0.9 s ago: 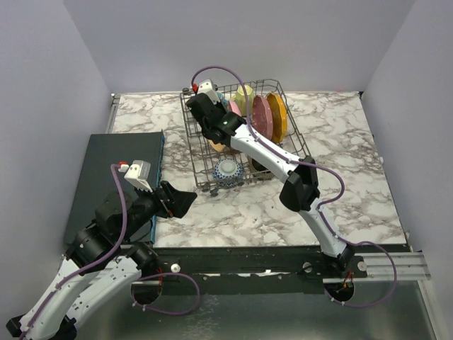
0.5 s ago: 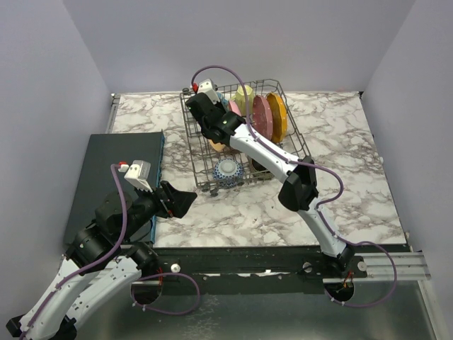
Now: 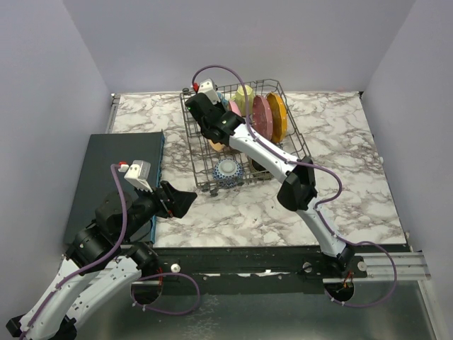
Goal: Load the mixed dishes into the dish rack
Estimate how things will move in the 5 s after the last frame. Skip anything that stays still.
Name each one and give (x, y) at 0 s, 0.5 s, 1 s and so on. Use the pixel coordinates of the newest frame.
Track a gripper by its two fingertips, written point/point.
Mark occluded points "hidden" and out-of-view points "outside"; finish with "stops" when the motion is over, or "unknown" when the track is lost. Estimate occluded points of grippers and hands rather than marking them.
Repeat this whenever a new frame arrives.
robot's right gripper: (222, 117)/(224, 116) (221, 118)/(223, 118) (215, 126)/(221, 123) (211, 128)/(222, 123) (206, 134)/(221, 128) (204, 133)/(221, 126) (206, 128)/(223, 122) (205, 126)/(223, 120) (201, 127)/(220, 121) stops

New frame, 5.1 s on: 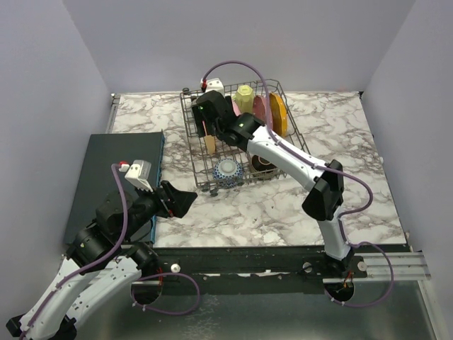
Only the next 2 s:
robot's right gripper: (201, 126)/(221, 120) (208, 126)/(228, 120) (224, 138)/(245, 131) (245, 159)/(264, 149) (256, 185)/(274, 171)

